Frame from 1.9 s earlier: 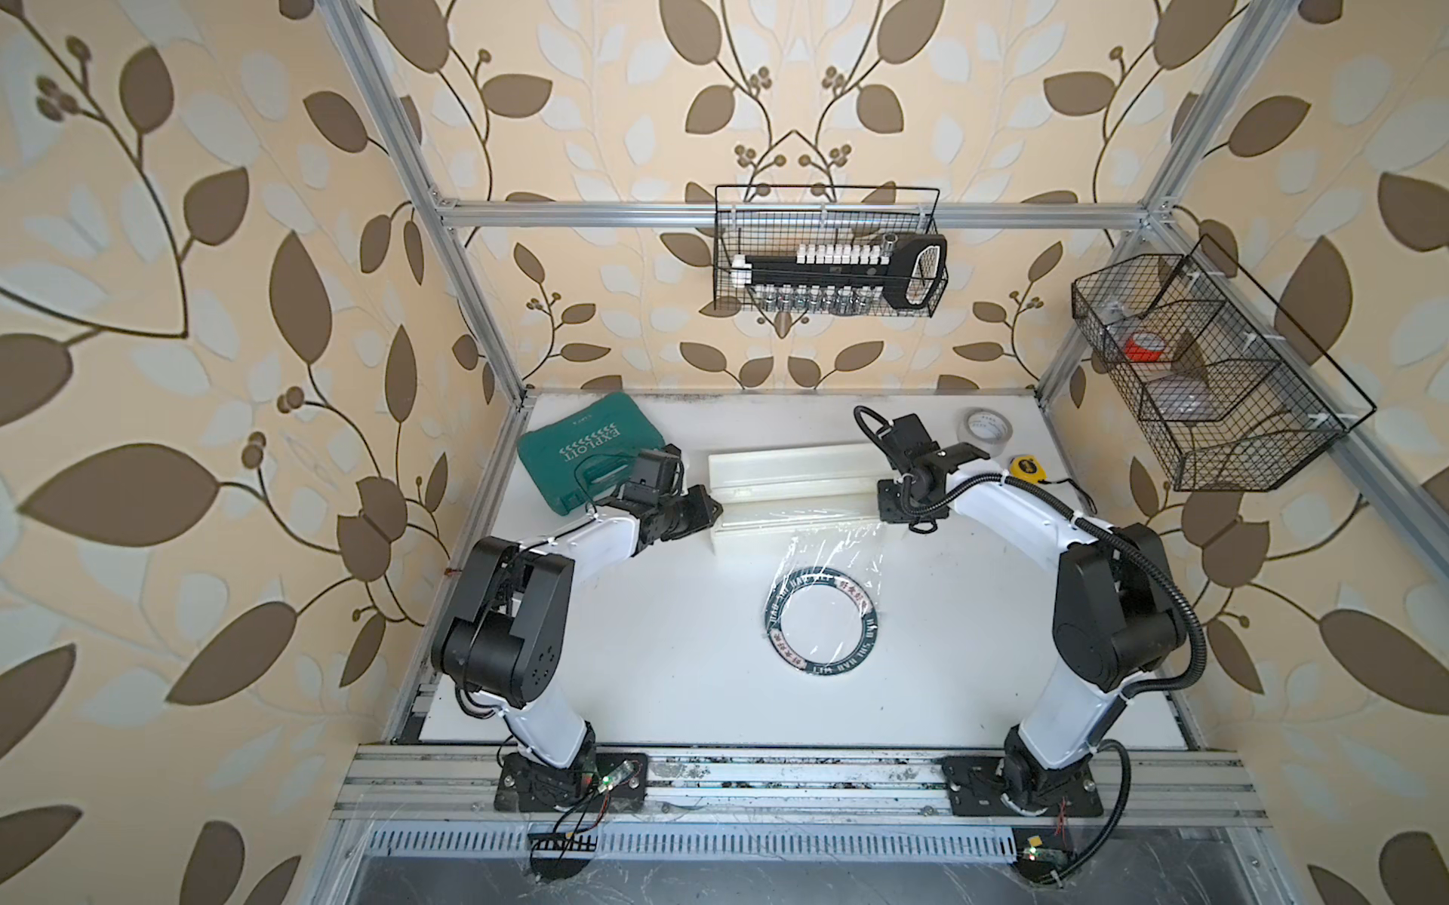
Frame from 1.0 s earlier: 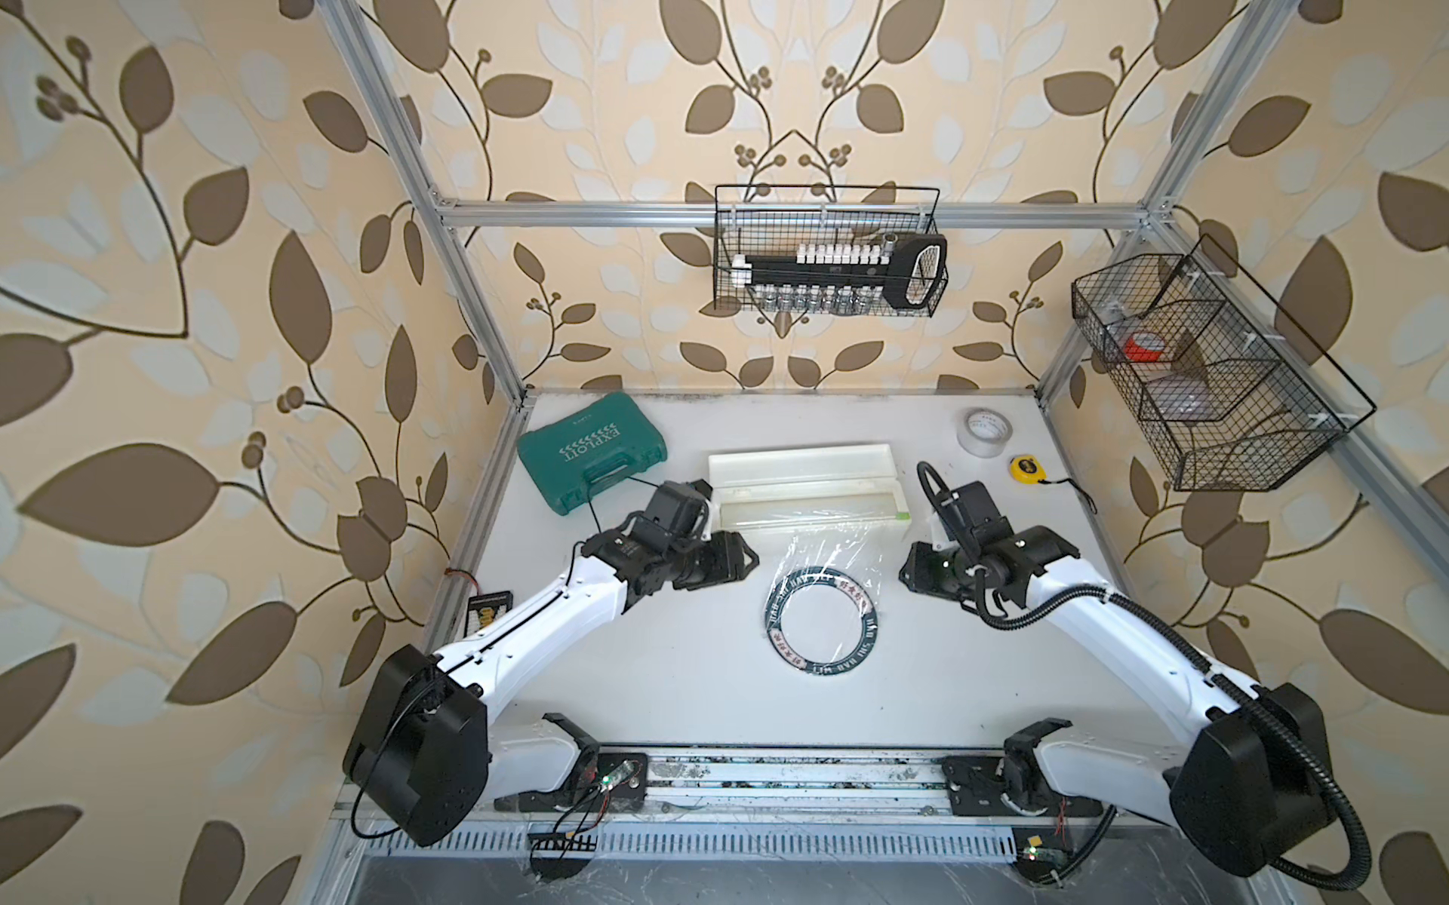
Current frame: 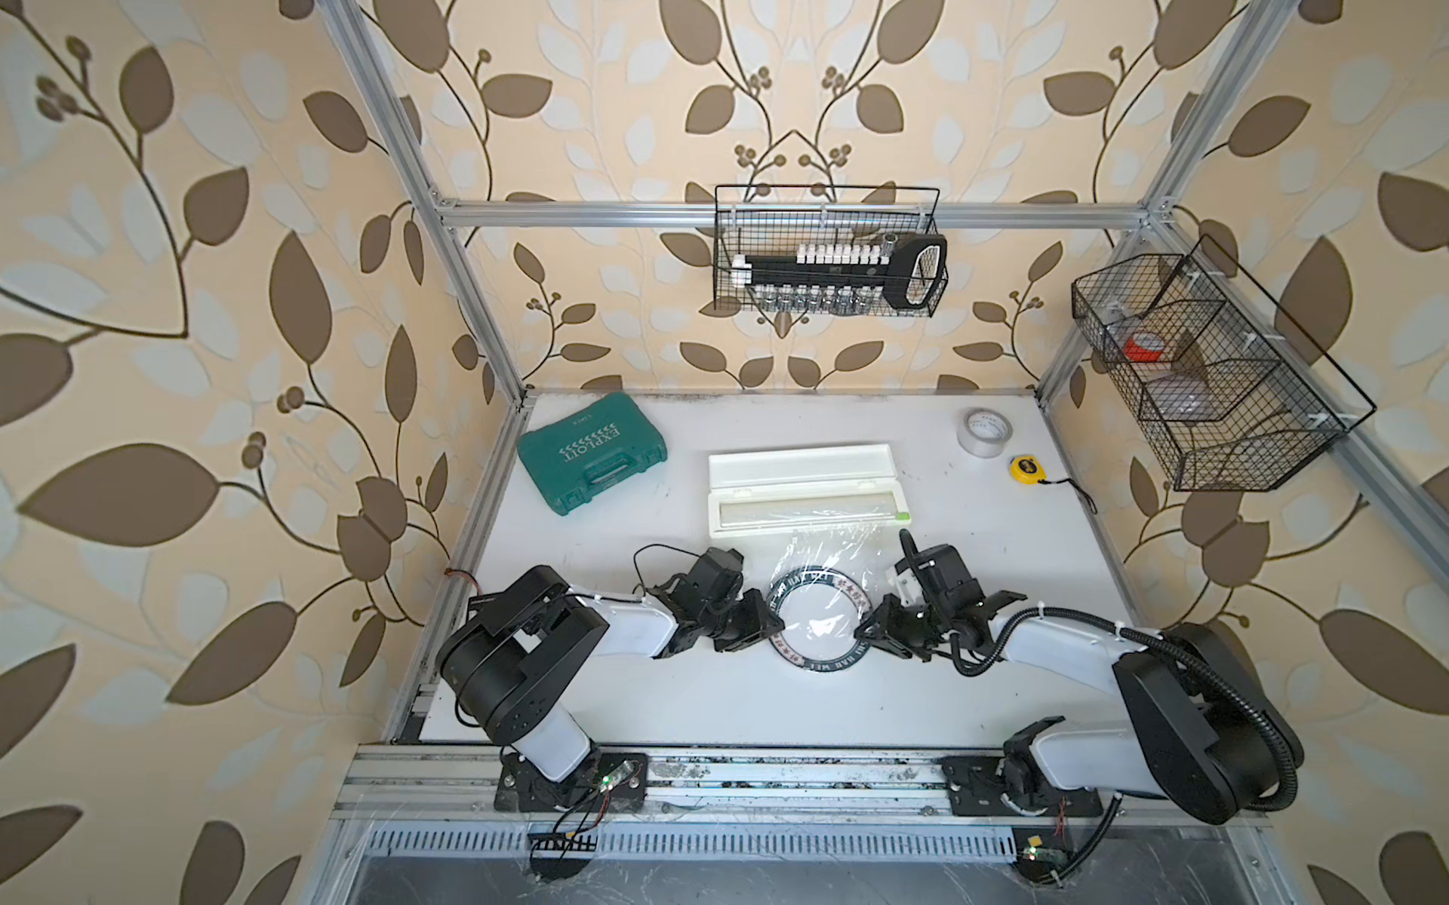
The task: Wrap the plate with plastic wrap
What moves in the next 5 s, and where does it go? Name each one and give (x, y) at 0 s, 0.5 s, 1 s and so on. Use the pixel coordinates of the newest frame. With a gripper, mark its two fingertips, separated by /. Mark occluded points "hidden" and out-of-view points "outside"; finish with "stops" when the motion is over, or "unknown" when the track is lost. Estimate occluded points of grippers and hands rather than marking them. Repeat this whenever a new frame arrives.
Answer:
white plate with green patterned rim: (820, 618) (817, 617) (815, 607) (807, 611) (804, 621) (800, 603) (795, 570) (799, 557) (805, 548) (800, 547) (786, 558)
clear plastic wrap sheet: (820, 597) (817, 596) (816, 591) (810, 594) (807, 599) (804, 588) (800, 564) (803, 554) (807, 545) (804, 545) (794, 553)
robot's left gripper: (777, 631)/(784, 628) (780, 626)/(782, 624) (768, 625)/(775, 620) (724, 561)/(749, 541) (745, 544)/(752, 536) (738, 551)/(738, 551) (762, 555)/(764, 549) (757, 578)/(764, 559) (701, 566)/(717, 542) (754, 582)/(771, 571) (761, 569)/(763, 568)
robot's right gripper: (856, 635)/(862, 639) (853, 629)/(861, 637) (846, 618)/(847, 619) (842, 621)/(843, 621) (840, 626)/(841, 627) (836, 608)/(837, 609) (831, 582)/(832, 582) (833, 568)/(833, 569) stops

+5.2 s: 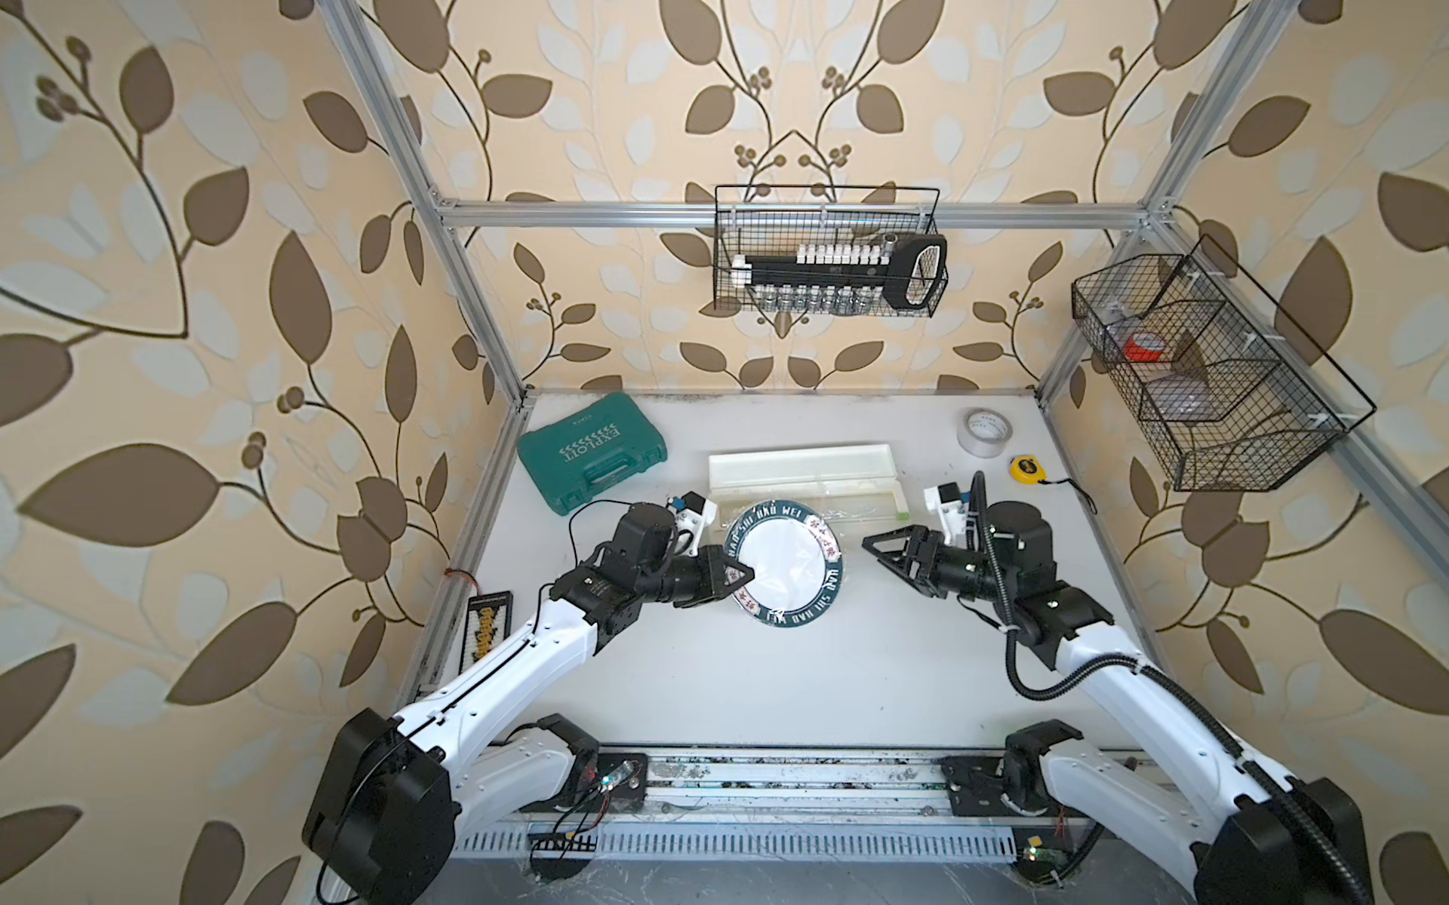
white plate with green patterned rim: (781, 563) (797, 583) (806, 591) (808, 595) (804, 606) (798, 624) (804, 626) (806, 628) (807, 630) (787, 633) (777, 633)
clear plastic wrap sheet: (790, 557) (801, 573) (807, 580) (808, 583) (806, 593) (802, 607) (804, 612) (806, 615) (807, 618) (789, 623) (779, 624)
robot's left gripper: (751, 576)/(753, 575) (762, 593)/(764, 593) (766, 595)/(768, 595) (774, 592)/(776, 591) (763, 614)/(765, 613) (766, 631)/(768, 630) (772, 634)/(774, 633) (771, 640)/(773, 639) (772, 643)/(778, 640) (718, 638)/(748, 626) (716, 619)/(745, 613)
robot's right gripper: (863, 543)/(877, 558) (821, 540)/(852, 527) (804, 562)/(827, 550) (818, 575)/(822, 575) (838, 562)/(858, 573) (842, 572)/(871, 576) (821, 595)/(841, 597) (835, 593)/(867, 600) (854, 580)/(888, 585) (850, 603)/(883, 610) (822, 638)/(842, 645)

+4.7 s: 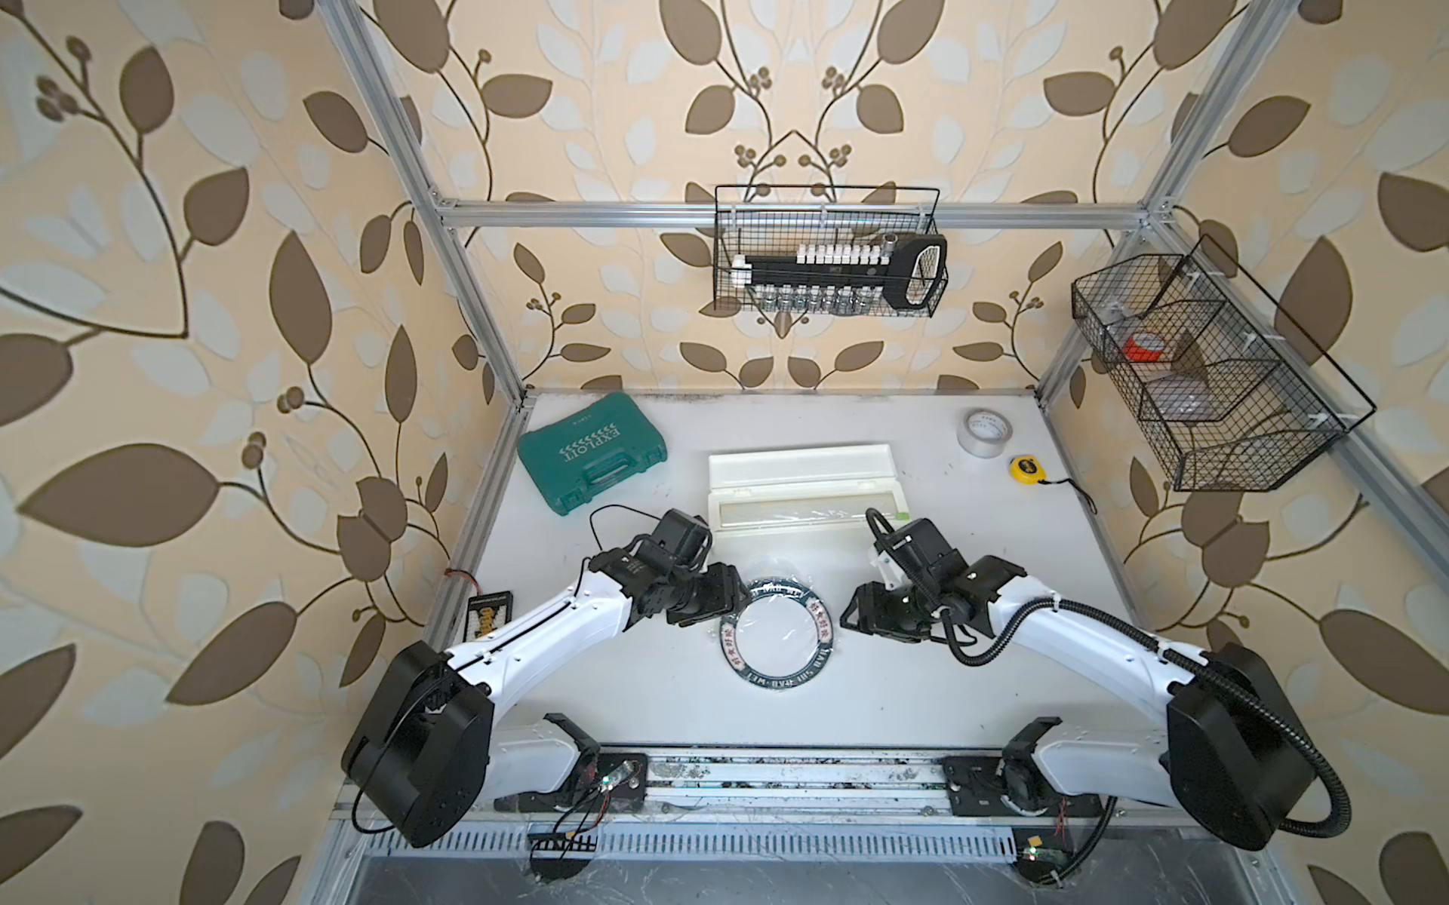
robot's left gripper: (719, 609)/(750, 600) (719, 634)/(745, 629) (737, 643)/(753, 639) (746, 670)/(772, 661) (732, 593)/(771, 594) (756, 571)/(789, 579) (769, 597)/(796, 602) (738, 575)/(769, 576) (717, 580)/(742, 572) (728, 576)/(729, 576) (736, 587)/(736, 587)
robot's right gripper: (842, 623)/(869, 628) (817, 643)/(835, 649) (821, 641)/(834, 645) (830, 613)/(855, 614) (841, 619)/(866, 623) (831, 632)/(848, 638) (825, 629)/(838, 634) (818, 623)/(823, 625) stops

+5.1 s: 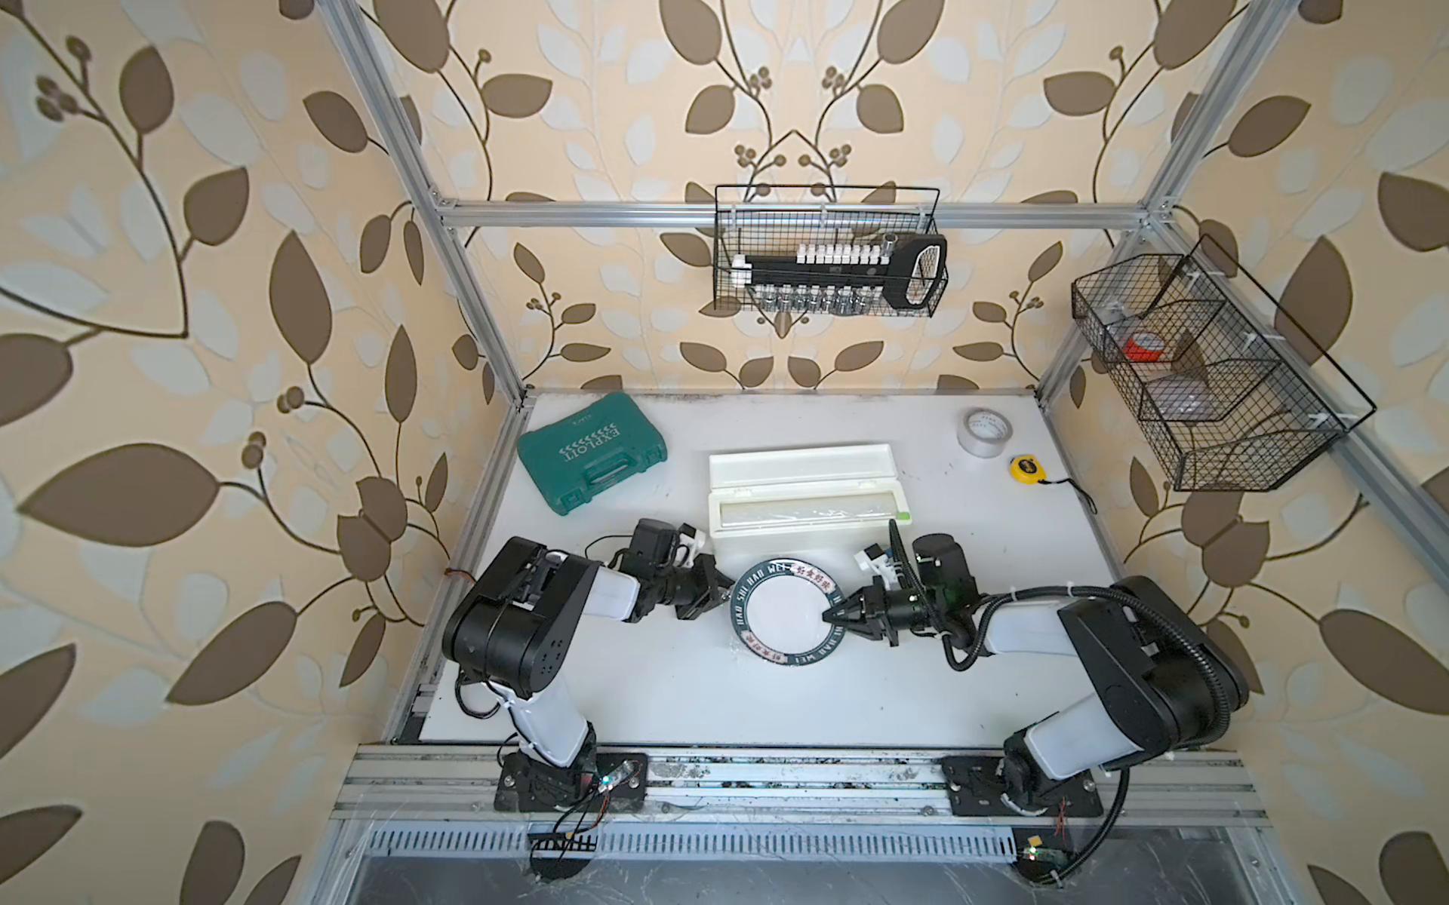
robot's left gripper: (740, 590)/(741, 590) (763, 607)/(765, 604) (744, 640)/(753, 631) (702, 626)/(728, 611) (748, 623)/(777, 608) (764, 632)/(788, 615) (772, 633)/(788, 618) (773, 630)/(788, 611) (778, 640)/(795, 618) (782, 683)/(803, 660) (730, 659)/(757, 638)
robot's right gripper: (825, 617)/(825, 618) (834, 612)/(835, 613) (847, 614)/(848, 615) (846, 611)/(847, 612) (846, 610)/(847, 611) (845, 614)/(846, 615) (842, 631)/(843, 633) (835, 639)/(836, 641) (838, 640)/(839, 641) (841, 638)/(842, 640) (839, 629)/(850, 651)

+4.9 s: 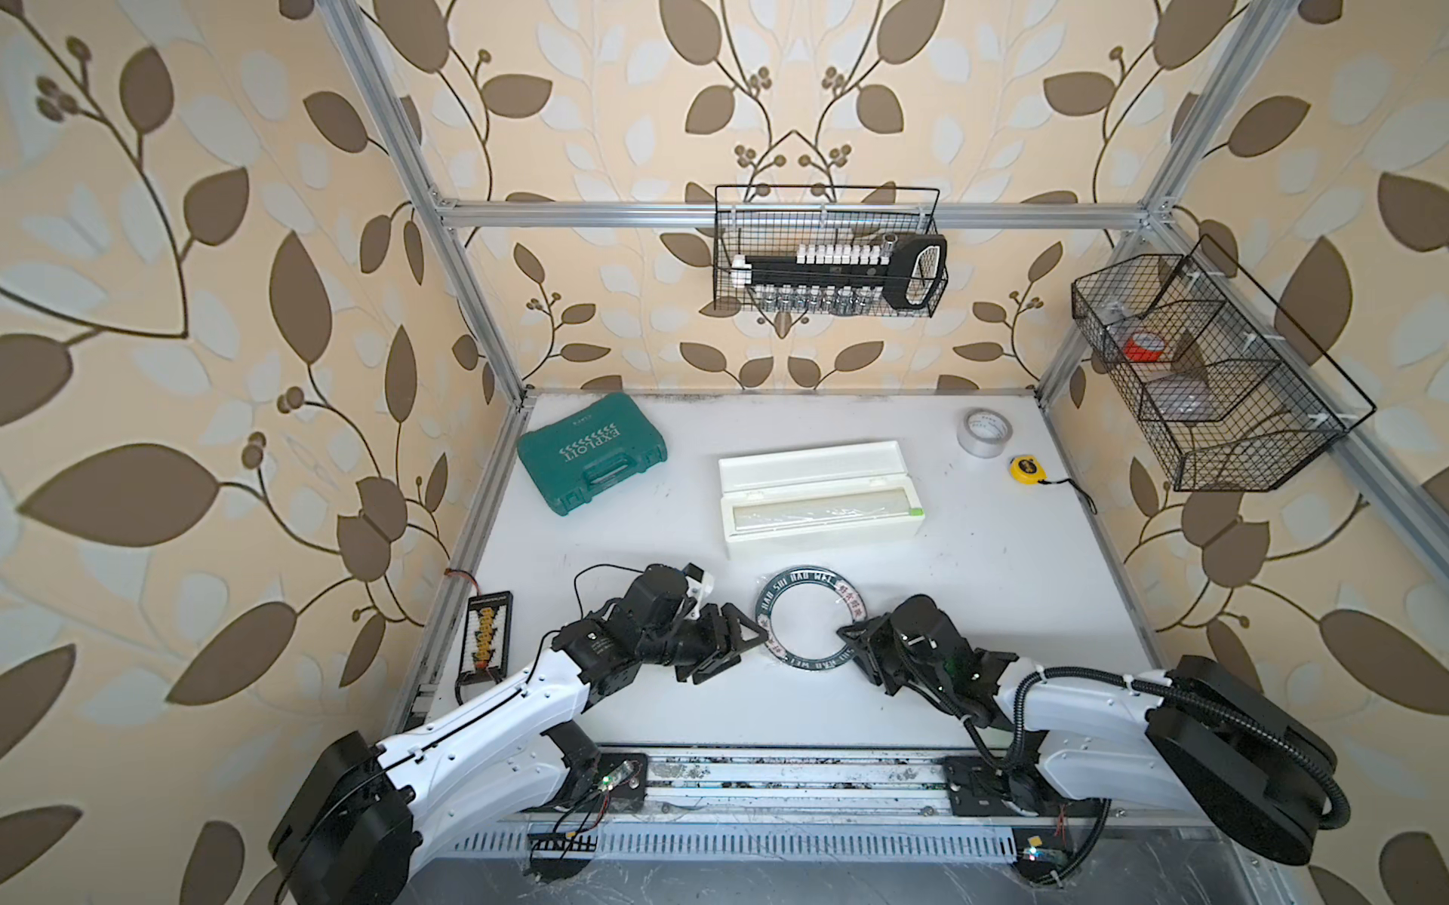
robot's left gripper: (741, 657)/(767, 637) (729, 647)/(757, 626) (746, 624)/(774, 611) (763, 624)/(778, 617) (731, 593)/(760, 581) (742, 583)/(765, 577) (758, 579)/(768, 577) (758, 578)/(759, 577) (749, 594)/(751, 594) (716, 602)/(737, 597) (751, 601)/(772, 595)
robot's right gripper: (841, 634)/(848, 649) (872, 624)/(900, 651) (861, 600)/(886, 603) (840, 621)/(858, 623) (827, 580)/(860, 577) (814, 582)/(842, 572) (844, 601)/(866, 602) (846, 600)/(858, 602) (843, 595)/(852, 597) (854, 588)/(867, 591) (857, 596)/(870, 598)

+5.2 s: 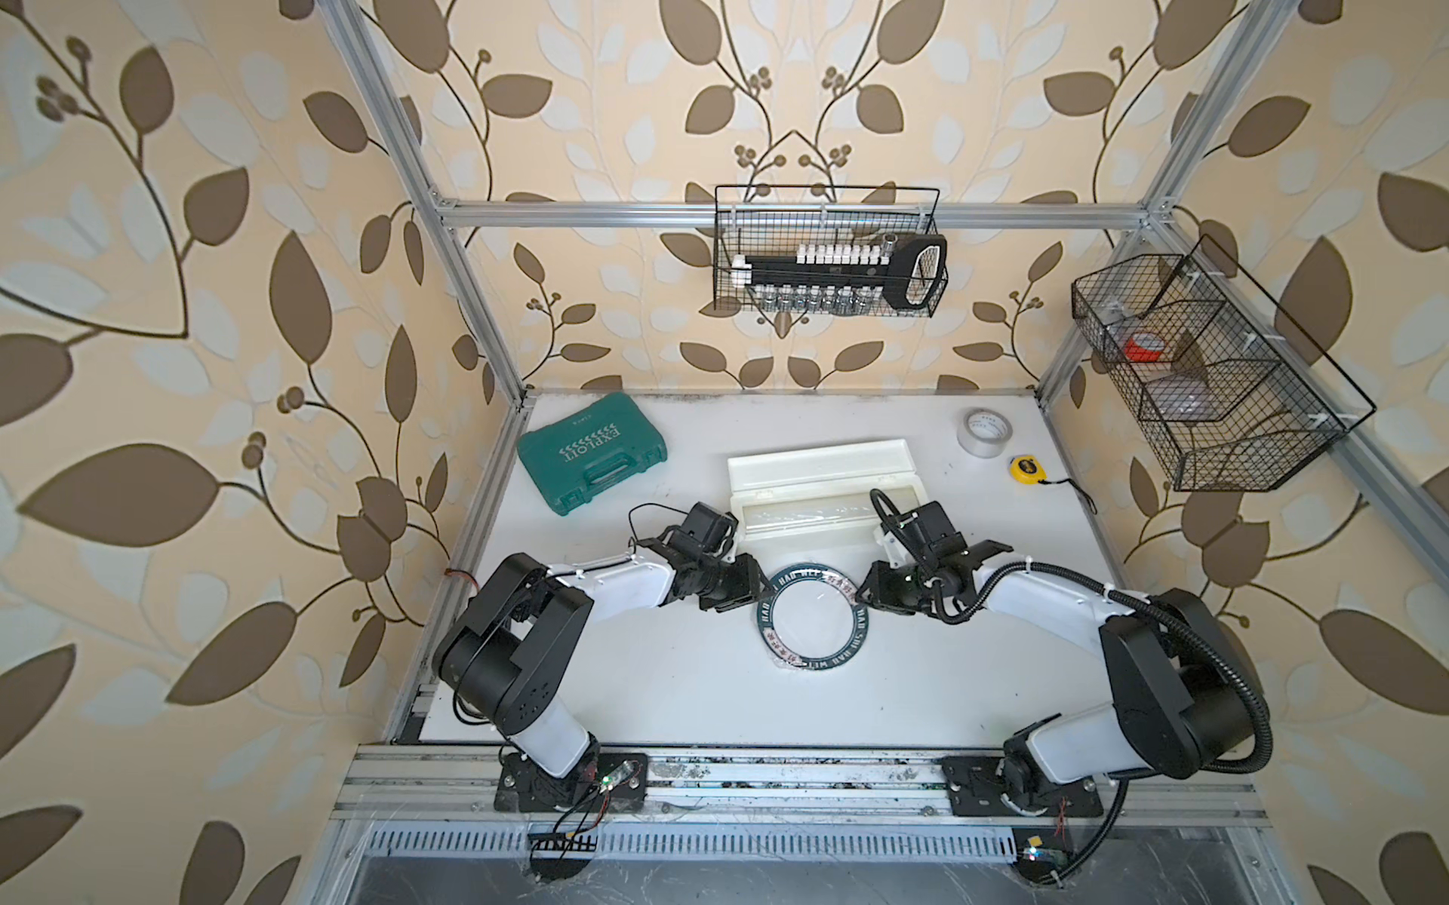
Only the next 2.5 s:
robot's left gripper: (756, 599)/(774, 593) (759, 608)/(776, 603) (761, 611)/(781, 605) (721, 595)/(751, 585) (600, 544)/(651, 540) (571, 544)/(624, 535)
robot's right gripper: (856, 598)/(867, 600) (855, 603)/(865, 605) (853, 604)/(865, 607) (863, 568)/(896, 572) (944, 516)/(998, 523) (954, 512)/(1012, 521)

